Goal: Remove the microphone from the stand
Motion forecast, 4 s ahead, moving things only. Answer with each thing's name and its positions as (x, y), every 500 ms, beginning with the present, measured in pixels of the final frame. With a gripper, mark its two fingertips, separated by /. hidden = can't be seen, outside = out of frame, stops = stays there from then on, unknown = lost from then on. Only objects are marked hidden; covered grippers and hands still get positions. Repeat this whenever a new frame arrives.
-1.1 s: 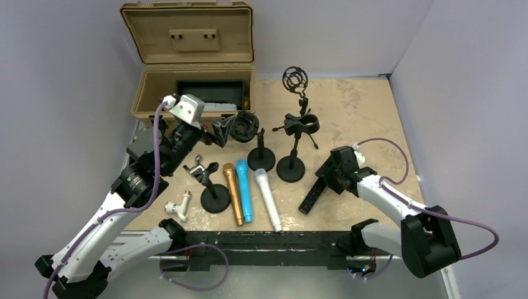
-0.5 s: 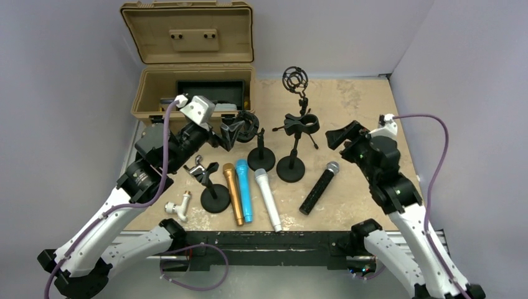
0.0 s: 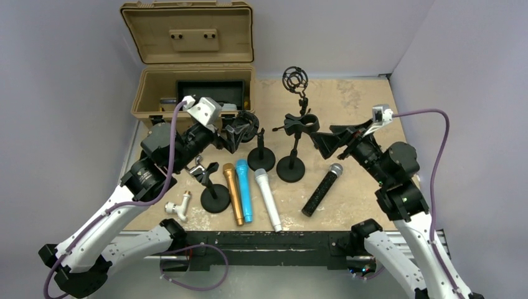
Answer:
black microphone with silver head: (323, 190) (325, 192) (328, 194) (333, 198) (342, 205) (346, 207) stops
robot's left gripper: (223, 104)/(248, 124) (226, 106)/(250, 126) (227, 106)/(251, 127) (228, 107)/(252, 128) (230, 108)/(253, 129) (231, 109)/(254, 131) (232, 110)/(255, 132) (230, 109)/(253, 131) (195, 105)/(224, 123)
robot's right gripper: (311, 132)/(330, 125) (301, 123)/(316, 120) (298, 120)/(312, 120) (299, 119)/(308, 120) (301, 124)/(309, 123) (300, 133)/(309, 135) (297, 136)/(310, 139) (308, 117)/(327, 119) (349, 96)/(375, 94)

